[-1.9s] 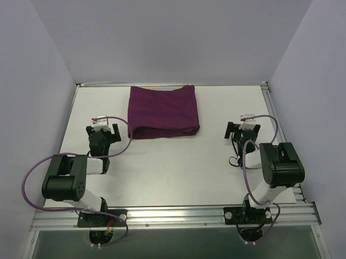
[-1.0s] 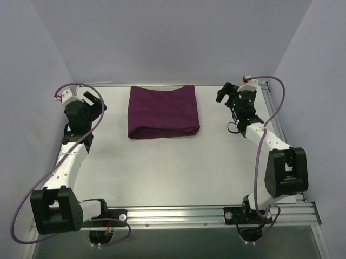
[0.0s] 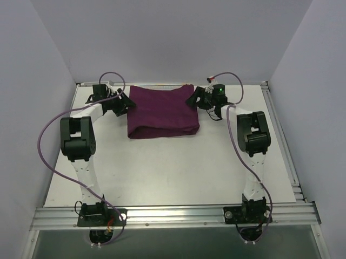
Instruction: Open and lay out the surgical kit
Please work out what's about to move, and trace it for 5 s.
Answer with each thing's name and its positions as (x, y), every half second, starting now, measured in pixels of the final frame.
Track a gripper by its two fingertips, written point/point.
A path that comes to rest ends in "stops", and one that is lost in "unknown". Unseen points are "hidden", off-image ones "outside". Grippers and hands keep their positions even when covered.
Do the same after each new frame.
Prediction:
purple cloth wrap: (163, 112) (168, 113) (172, 116) (173, 118) stops
wire mesh instrument tray: (163, 105) (167, 106) (171, 109) stops
left gripper: (127, 112)/(135, 105) (132, 112)/(138, 107) (136, 115)/(142, 111) (130, 113)/(140, 106) (125, 87)/(139, 95) (138, 85)/(151, 106) (152, 91)/(161, 113) (162, 93)/(168, 116) (172, 94)/(176, 116) (189, 111)/(189, 126) (190, 118)/(189, 126)
right gripper: (187, 103)/(198, 107) (194, 105)/(202, 109) (199, 109)/(206, 113) (202, 108)/(213, 113) (208, 113)/(221, 120) (207, 123)/(220, 130) (204, 127)/(214, 134) (202, 128)/(211, 134) (204, 129)/(210, 133) (203, 124)/(208, 127) (203, 115)/(209, 122)

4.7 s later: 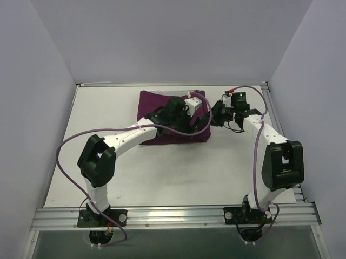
purple cloth wrap: (174, 118) (174, 119) (162, 120) (143, 121) (142, 121) (142, 121) (143, 120) (156, 119) (180, 121) stops
left gripper: (197, 120)/(195, 131) (183, 117)/(185, 122) (143, 109)/(149, 117) (84, 97)/(94, 117) (89, 110)/(101, 129) (93, 112)/(106, 130) (95, 112)/(109, 129) (98, 113)/(111, 130) (101, 116)/(112, 132) (100, 115)/(113, 131) (99, 112)/(115, 128)
right gripper: (203, 121)/(207, 125) (204, 110)/(210, 119) (188, 111)/(199, 118) (162, 121)/(177, 121) (143, 124)/(156, 121) (141, 124)/(150, 124) (160, 114)/(165, 116) (214, 96)/(220, 102) (243, 107)/(253, 116) (229, 101)/(241, 111) (212, 85)/(224, 99)

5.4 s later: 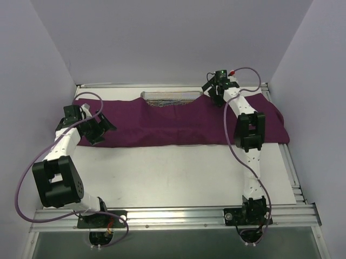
right gripper: (203, 90)/(215, 104) (205, 90)/(214, 103) (206, 95)/(213, 102) (210, 98)/(214, 101) (212, 104)/(215, 106) (216, 136)/(219, 138) (217, 148)/(221, 150) (215, 108)/(227, 115) (225, 102)/(234, 107) (229, 102)/(237, 106) (231, 103)/(238, 107)

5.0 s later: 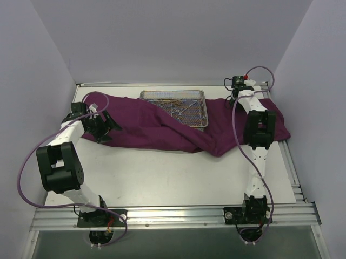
purple cloth wrap: (183, 125) (183, 125) (183, 125) (183, 125) (183, 126) (184, 127) (190, 133) (191, 134) (191, 134) (191, 134) (189, 135)
left gripper: (104, 111)/(121, 129) (104, 111)/(121, 129) (104, 111)/(121, 128) (105, 110)/(122, 128) (104, 110)/(121, 128) (103, 109)/(119, 127) (103, 108)/(119, 126) (106, 102)/(122, 121) (112, 105)/(127, 125) (109, 106)/(124, 127) (100, 108)/(112, 126)
right gripper: (231, 103)/(238, 107) (235, 105)/(240, 107) (238, 107)/(242, 108) (240, 108)/(243, 109) (248, 119)/(251, 121) (268, 148)/(271, 151) (267, 151)/(277, 160) (199, 112)/(215, 116) (165, 103)/(181, 104) (158, 112)/(169, 113) (144, 135)/(149, 135)

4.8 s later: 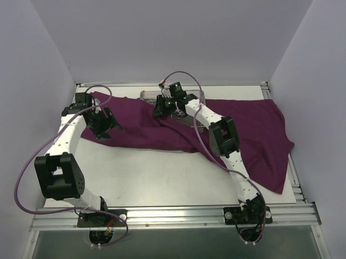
purple cloth wrap: (191, 134) (184, 138) (177, 143) (174, 147) (175, 146) (179, 145) (182, 144) stops
left gripper: (106, 108)/(121, 128) (91, 108)/(101, 124) (85, 121)/(94, 123) (98, 129)/(105, 125) (107, 125)/(111, 124) (105, 123)/(109, 122) (102, 119)/(106, 117) (98, 115)/(102, 112) (94, 121)/(101, 115) (108, 140)/(118, 137) (111, 151)/(121, 148)
right gripper: (154, 115)/(159, 116) (130, 162)/(134, 161) (139, 155)/(150, 154) (191, 118)/(203, 120) (226, 111)/(230, 115) (230, 105)/(234, 108) (233, 103)/(236, 106) (234, 106)/(238, 109) (226, 108)/(238, 114) (214, 116)/(227, 122) (216, 122)/(229, 127)

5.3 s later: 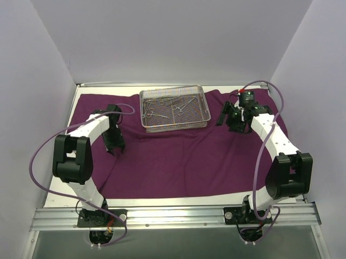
left gripper: (113, 155)/(123, 152) (114, 157)/(120, 155) (115, 156)/(118, 156) (95, 156)/(98, 153) (81, 156)/(84, 151) (87, 156)/(92, 154) (99, 158)/(102, 157) (72, 168)/(75, 165) (69, 151)/(73, 142) (81, 155)/(84, 155) (71, 163)/(74, 162)
right gripper: (217, 125)/(230, 130) (217, 124)/(230, 129) (217, 124)/(230, 129) (212, 124)/(225, 129) (208, 124)/(221, 129) (207, 123)/(220, 128) (209, 124)/(222, 129) (208, 124)/(221, 128) (205, 124)/(218, 128) (206, 121)/(219, 126) (207, 122)/(219, 127)

